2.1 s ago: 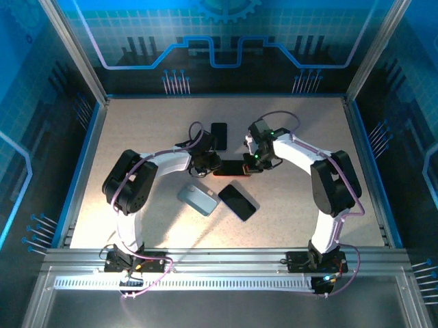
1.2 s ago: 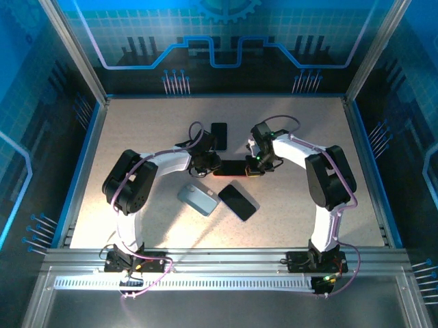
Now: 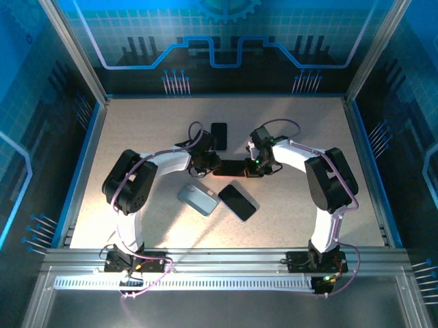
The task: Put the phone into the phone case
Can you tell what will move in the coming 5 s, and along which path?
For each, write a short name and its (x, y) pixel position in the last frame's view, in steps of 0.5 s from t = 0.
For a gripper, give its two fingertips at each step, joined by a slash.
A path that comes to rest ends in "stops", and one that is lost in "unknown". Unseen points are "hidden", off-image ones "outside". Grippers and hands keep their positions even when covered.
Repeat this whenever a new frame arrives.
robot's right gripper: (248, 180)/(248, 180) (242, 185)/(242, 185) (245, 170)/(246, 170) (247, 172)/(247, 172) stops

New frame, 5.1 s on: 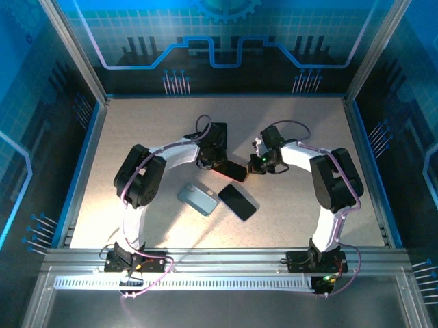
black phone in red case: (230, 169) (235, 169) (243, 168) (244, 167) (244, 167) (245, 167) (245, 166) (245, 164) (244, 163) (244, 163) (242, 161)
robot's left gripper: (220, 163)/(224, 162) (231, 160)/(235, 159) (243, 159)/(247, 157) (236, 161)/(240, 160) (229, 167)/(233, 166) (233, 163)/(237, 162) (233, 161)/(237, 160) (222, 153)/(226, 151) (218, 161)/(222, 159) stops
robot's right gripper: (249, 173)/(250, 173) (253, 177)/(253, 177) (257, 183)/(258, 183) (251, 185)/(252, 185) (250, 189)/(250, 190) (249, 191)/(250, 191) (248, 184)/(248, 184) (247, 175)/(247, 175) (249, 180)/(250, 180) (248, 183)/(248, 183) (245, 181)/(246, 181)

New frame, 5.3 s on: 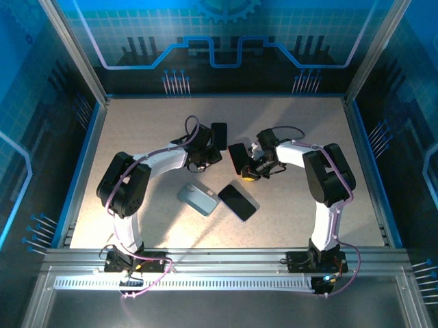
black phone in red case: (240, 159) (238, 153) (237, 143) (236, 139) (236, 135) stops
robot's left gripper: (214, 161)/(218, 159) (214, 160)/(218, 158) (213, 160)/(217, 158) (213, 160)/(217, 158) (212, 161)/(216, 159) (208, 164)/(212, 162) (199, 183)/(205, 180) (200, 186)/(207, 182) stops
robot's right gripper: (243, 178)/(243, 178) (239, 173)/(240, 173) (234, 164)/(234, 164) (232, 159)/(232, 159) (229, 154)/(230, 155) (241, 156)/(243, 156) (235, 196)/(250, 188) (230, 205)/(245, 193) stops

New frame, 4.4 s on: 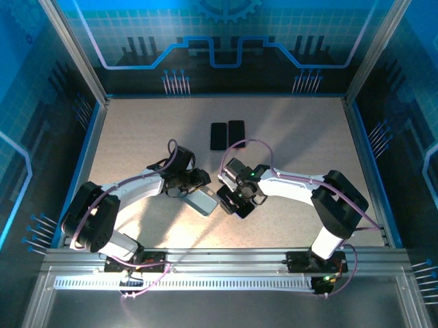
black phone with blue edges: (235, 201) (236, 201) (237, 200) (238, 197) (237, 193) (237, 190) (237, 187) (237, 185) (236, 184) (235, 181) (231, 175)
robot's left gripper: (202, 186)/(209, 182) (202, 186)/(209, 182) (202, 186)/(209, 183) (208, 181)/(216, 176) (216, 179)/(224, 173) (221, 178)/(227, 173) (222, 177)/(228, 173) (225, 175)/(228, 173) (228, 173)/(229, 172) (225, 171)/(226, 170) (221, 164)/(222, 163)
robot's right gripper: (228, 207)/(243, 193) (230, 208)/(244, 195) (232, 205)/(243, 195) (234, 201)/(245, 192) (233, 196)/(244, 188) (232, 192)/(243, 185) (233, 190)/(244, 184) (232, 188)/(243, 183) (231, 188)/(245, 183) (232, 181)/(251, 177) (241, 181)/(259, 180)

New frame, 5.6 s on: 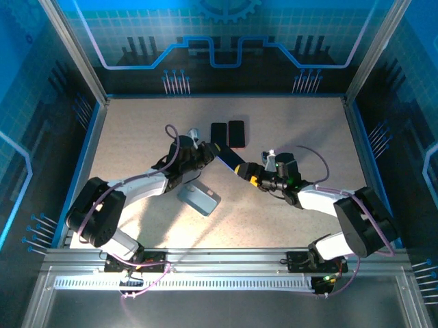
black phone with blue edges: (231, 159) (232, 159) (233, 160) (234, 159) (236, 163) (240, 165) (248, 164) (256, 165) (258, 170) (250, 177) (244, 179)
light blue phone case: (198, 200) (198, 200) (198, 200) (198, 200) (198, 200) (198, 200) (199, 199) (208, 194) (217, 188) stops
robot's left gripper: (218, 149)/(219, 149) (219, 150)/(220, 149) (220, 153)/(221, 152) (218, 156)/(220, 153) (214, 162)/(218, 156) (206, 169)/(210, 165) (211, 201)/(211, 201) (222, 197)/(222, 197) (229, 184)/(229, 184) (201, 177)/(201, 177) (196, 183)/(196, 183)
robot's right gripper: (237, 171)/(248, 178) (235, 164)/(242, 171) (239, 162)/(242, 166) (241, 159)/(242, 161) (244, 163)/(244, 163) (247, 165)/(248, 166) (257, 164)/(258, 165) (265, 163)/(266, 164) (270, 170)/(270, 170) (256, 177)/(257, 178) (250, 180)/(251, 180)

